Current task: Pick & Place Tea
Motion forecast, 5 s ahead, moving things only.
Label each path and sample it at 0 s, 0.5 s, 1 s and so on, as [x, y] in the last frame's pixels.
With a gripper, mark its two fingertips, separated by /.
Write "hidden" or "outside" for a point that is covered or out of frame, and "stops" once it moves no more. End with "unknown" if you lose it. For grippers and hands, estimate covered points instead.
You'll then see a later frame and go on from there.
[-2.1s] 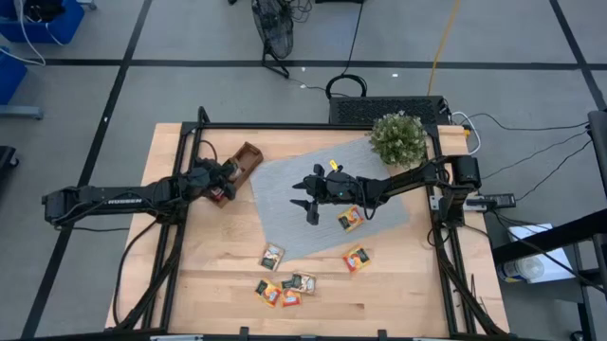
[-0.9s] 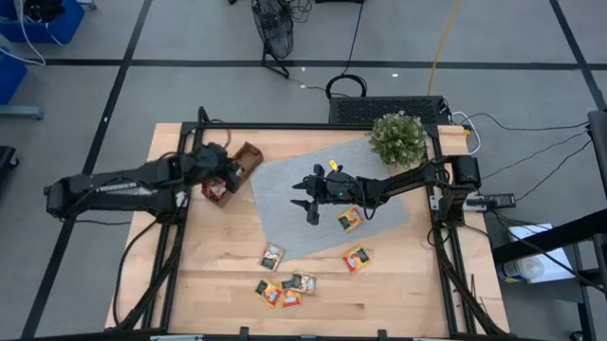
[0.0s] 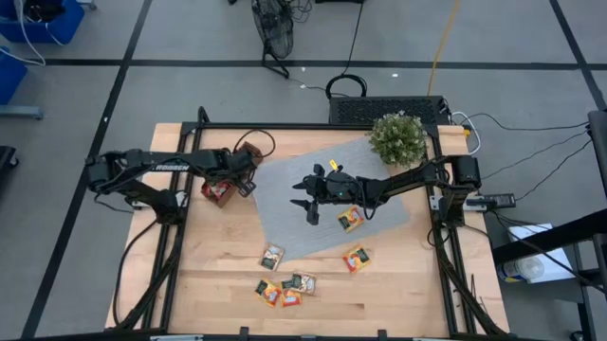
beige tea packet: [303, 282] [303, 282] [303, 282] [303, 282] [303, 282] [303, 282] [303, 282] [303, 282] [303, 280] [303, 266] [303, 253]
robot's left gripper: [239, 174]/[239, 174] [239, 179]/[239, 179] [233, 177]/[233, 178] [234, 175]/[235, 176] [232, 175]/[234, 176] [252, 170]/[254, 171] [274, 191]/[275, 193] stops
robot's right gripper: [289, 200]/[291, 188] [289, 200]/[291, 188] [289, 200]/[291, 188] [289, 200]/[291, 188] [289, 200]/[291, 188] [289, 207]/[290, 195] [312, 265]/[306, 253] [323, 292]/[317, 280] [316, 292]/[310, 282] [313, 284]/[309, 277] [308, 277]/[308, 277]

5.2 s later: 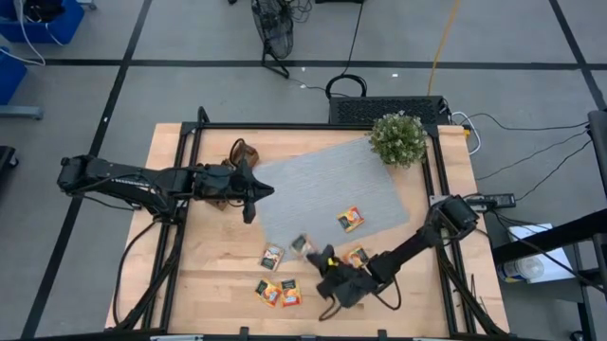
beige tea packet: [303, 247] [298, 221] [293, 195] [288, 174] [288, 175] [286, 173] [275, 156] [246, 165] [232, 170] stops
robot's left gripper: [275, 189]/[276, 191] [278, 184]/[278, 186] [275, 174]/[275, 176] [273, 162]/[278, 170] [281, 165]/[286, 175] [285, 169]/[285, 170] [276, 154]/[276, 154] [244, 161]/[244, 161] [233, 165]/[233, 165] [229, 169]/[229, 169] [228, 170]/[230, 171]
robot's right gripper: [306, 257]/[306, 257] [294, 204]/[294, 204] [290, 187]/[290, 187] [289, 181]/[289, 181] [288, 182]/[288, 182] [287, 185]/[287, 185] [282, 209]/[283, 202] [299, 198]/[302, 188] [303, 196]/[307, 186] stops

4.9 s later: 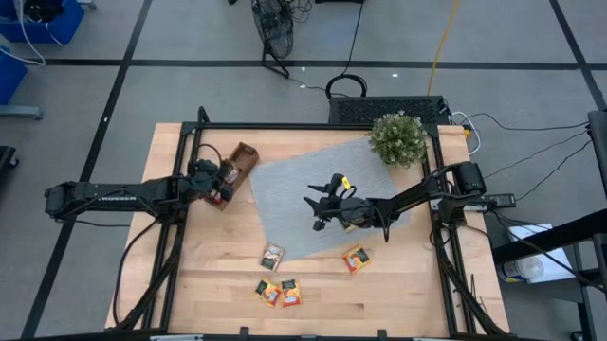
gray placemat: [326, 198] [326, 198] [326, 198] [326, 198] [326, 198] [326, 198] [326, 198] [326, 198] [326, 198] [321, 207] [321, 211]
yellow-orange tea packet: [350, 219] [350, 219] [350, 219] [350, 219] [350, 219] [350, 219] [350, 219] [350, 219] [350, 220] [345, 234] [344, 235]
robot's left gripper: [229, 170]/[229, 170] [233, 170]/[240, 176] [251, 207]/[251, 216] [267, 246]/[264, 259] [267, 257]/[263, 270] [270, 254]/[267, 267] [270, 252]/[267, 265] [269, 254]/[268, 264] [269, 263]/[269, 263] [270, 254]/[270, 254] [269, 249]/[269, 251]
robot's right gripper: [303, 196]/[307, 186] [302, 197]/[306, 187] [296, 227]/[295, 215] stops

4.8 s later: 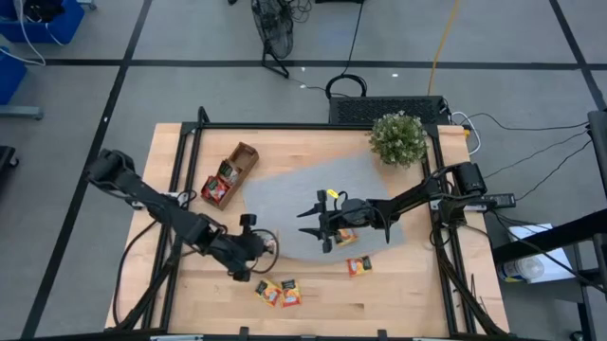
robot's left gripper: [268, 250]/[268, 250] [270, 252]/[269, 254] [271, 251]/[271, 251] [270, 242]/[270, 253] [270, 240]/[269, 254] [268, 250]/[268, 250] [266, 235]/[266, 239] [271, 225]/[272, 241] [271, 230]/[271, 234] [254, 191]/[255, 192] [232, 167]/[233, 167]

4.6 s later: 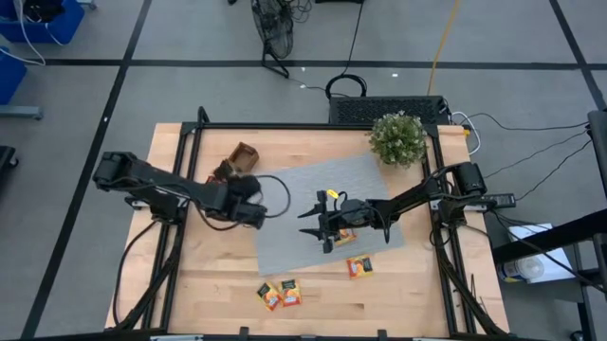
robot's left gripper: [246, 180]/[247, 181] [232, 166]/[232, 167] [233, 166]/[235, 167] [232, 168]/[234, 170] [228, 169]/[230, 171] [228, 170]/[232, 174] [230, 172]/[237, 178] [231, 171]/[240, 180] [231, 177]/[239, 186] [235, 174]/[243, 183] [273, 195]/[277, 208]

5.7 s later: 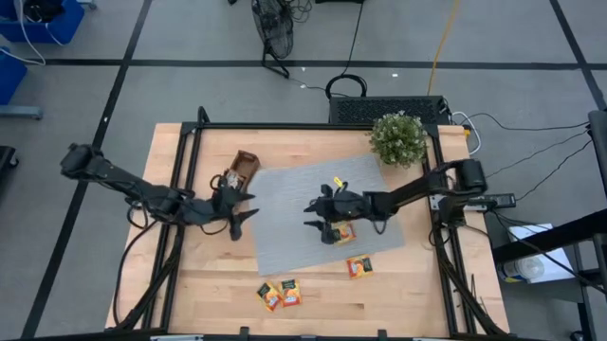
yellow-orange tea packet: [344, 234] [344, 234] [341, 233] [340, 230] [323, 228] [305, 226] [291, 224] [290, 222] [289, 220] [250, 165] [238, 155]
robot's left gripper: [257, 197]/[261, 210] [256, 195]/[260, 208] [256, 192]/[260, 205] [256, 192]/[260, 205] [256, 193]/[260, 205] [260, 200]/[263, 214] [277, 215]/[276, 230] [286, 214]/[285, 228] [286, 223]/[285, 224] [239, 149]/[239, 149] [242, 156]/[242, 156]
robot's right gripper: [302, 224]/[302, 214] [339, 237]/[337, 227] [347, 239]/[345, 229] [346, 236]/[346, 235] [315, 230]/[315, 230] [297, 225]/[297, 225] stops

